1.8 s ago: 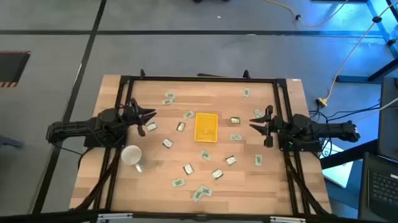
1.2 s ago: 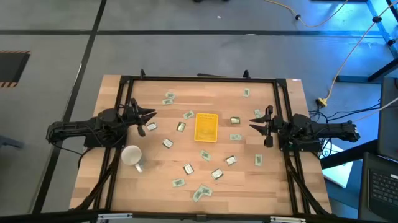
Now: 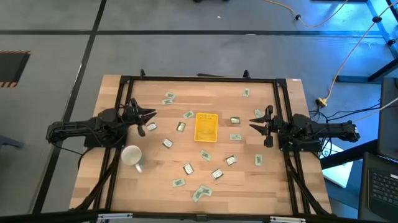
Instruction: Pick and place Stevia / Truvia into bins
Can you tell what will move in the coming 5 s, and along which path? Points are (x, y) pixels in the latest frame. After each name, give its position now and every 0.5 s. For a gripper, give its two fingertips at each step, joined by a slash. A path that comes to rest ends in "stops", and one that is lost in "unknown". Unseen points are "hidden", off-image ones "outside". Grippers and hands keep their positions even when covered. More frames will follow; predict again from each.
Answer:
robot's right gripper: (250, 125)/(250, 121) (250, 125)/(250, 121) (250, 120)/(251, 116) (254, 109)/(255, 106) (251, 110)/(253, 107) (243, 116)/(245, 114) (241, 113)/(242, 113) (238, 115)/(239, 115) (236, 116)/(240, 114) (237, 118)/(241, 117) (236, 121)/(239, 120)

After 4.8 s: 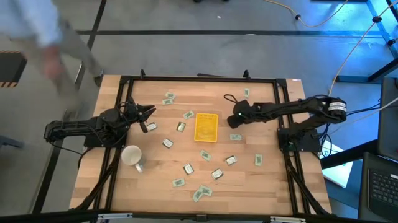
robot's left gripper: (155, 106)/(156, 108) (154, 105)/(156, 107) (154, 105)/(156, 107) (154, 105)/(156, 107) (155, 106)/(156, 108) (156, 107)/(157, 109) (156, 107)/(157, 109) (164, 113)/(165, 116) (179, 110)/(181, 114) (187, 114)/(188, 118) (186, 118)/(187, 120)
robot's right gripper: (235, 119)/(239, 118) (237, 121)/(238, 120) (237, 120)/(237, 120) (228, 112)/(228, 112) (209, 115)/(209, 115) (205, 124)/(205, 124) (205, 125)/(205, 124) (206, 115)/(207, 112) (220, 103)/(222, 101) stops

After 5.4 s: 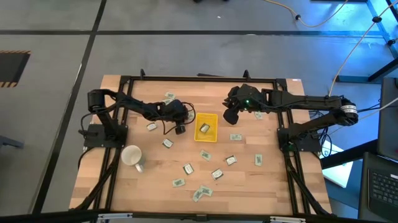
pale green sweetener packet: (189, 115) (196, 116) (202, 119) (206, 126) stops
pale green sweetener packet: (236, 137) (236, 137) (236, 137) (236, 137) (236, 137) hidden hidden hidden hidden (220, 126) (211, 122)
robot's left gripper: (186, 119)/(186, 119) (190, 114)/(190, 114) (200, 123)/(200, 123) (203, 127)/(203, 127) (204, 125)/(204, 126) (206, 119)/(206, 121) (206, 117)/(206, 118) (206, 117)/(206, 118) (205, 118)/(205, 120) (197, 119)/(197, 121) (187, 119)/(187, 121)
robot's right gripper: (223, 104)/(225, 101) (223, 104)/(225, 101) (223, 104)/(225, 101) (232, 122)/(233, 119) (231, 129)/(232, 126) (232, 137)/(232, 134) (232, 140)/(233, 137) (232, 140)/(233, 138) (233, 139)/(233, 139) (222, 131)/(222, 131) (209, 121)/(209, 121)

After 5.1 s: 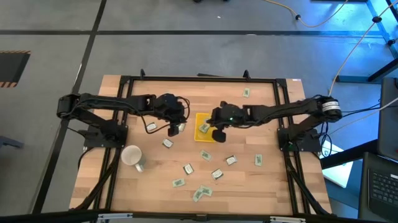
pale green sweetener packet: (208, 121) (205, 129) (205, 129) stops
white and green sweetener packet: (181, 126) (181, 126) (181, 126) (181, 126) (181, 126) (181, 126) hidden (195, 119) (200, 125) (201, 130) (203, 134)
robot's left gripper: (187, 120)/(187, 121) (186, 120)/(186, 122) (183, 116)/(183, 118) (181, 119)/(182, 121) (183, 125)/(184, 127) (182, 128)/(182, 129) (182, 127)/(182, 127) (198, 118)/(198, 118) (200, 126)/(200, 126) (204, 131)/(204, 131) (204, 130)/(204, 132)
robot's right gripper: (207, 122)/(207, 122) (204, 129)/(204, 128) (204, 130)/(205, 129) (207, 127)/(208, 124) (210, 118)/(211, 115) (210, 118)/(211, 115) (211, 118)/(212, 115) (214, 120)/(215, 117) stops

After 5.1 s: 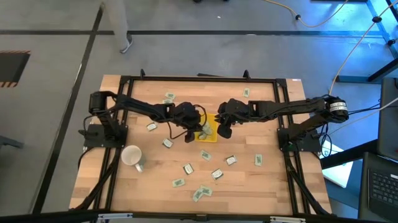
white and green sweetener packet: (167, 143) (167, 143) (167, 143) (167, 143) hidden (197, 127) (200, 129) (204, 132) (208, 136) stops
robot's left gripper: (203, 129)/(203, 130) (188, 133)/(187, 135) (170, 140)/(169, 142) (169, 142)/(168, 144) (170, 142)/(170, 142) (192, 128)/(192, 128) (204, 129)/(204, 130) (205, 128)/(205, 130) (206, 121)/(206, 123) (207, 128)/(208, 130) (208, 144)/(207, 146)
robot's right gripper: (215, 120)/(216, 118) (215, 121)/(216, 118) (215, 120)/(216, 117) (215, 120)/(216, 117) (215, 120)/(216, 117) (215, 120)/(216, 118) (215, 120)/(216, 118) (214, 128)/(215, 125) (226, 153)/(226, 150) (230, 160)/(229, 158) (231, 161)/(230, 159)

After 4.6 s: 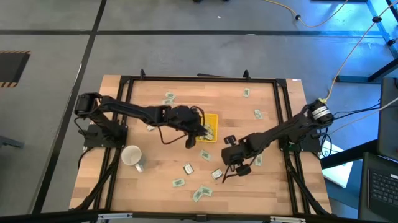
robot's left gripper: (208, 132)/(208, 135) (208, 144)/(207, 147) (208, 144)/(207, 147) (206, 147)/(206, 149) (196, 156)/(196, 158) (196, 154)/(196, 157) (197, 154)/(197, 156) (202, 151)/(202, 153) (204, 155)/(204, 157) (203, 156)/(203, 158) (202, 158)/(202, 158)
robot's right gripper: (230, 160)/(229, 158) (231, 161)/(230, 158) (230, 160)/(230, 159) (223, 147)/(223, 147) (208, 129)/(208, 129) (208, 130)/(208, 130) (208, 131)/(208, 127) (213, 128)/(213, 124) (217, 132)/(217, 127) stops

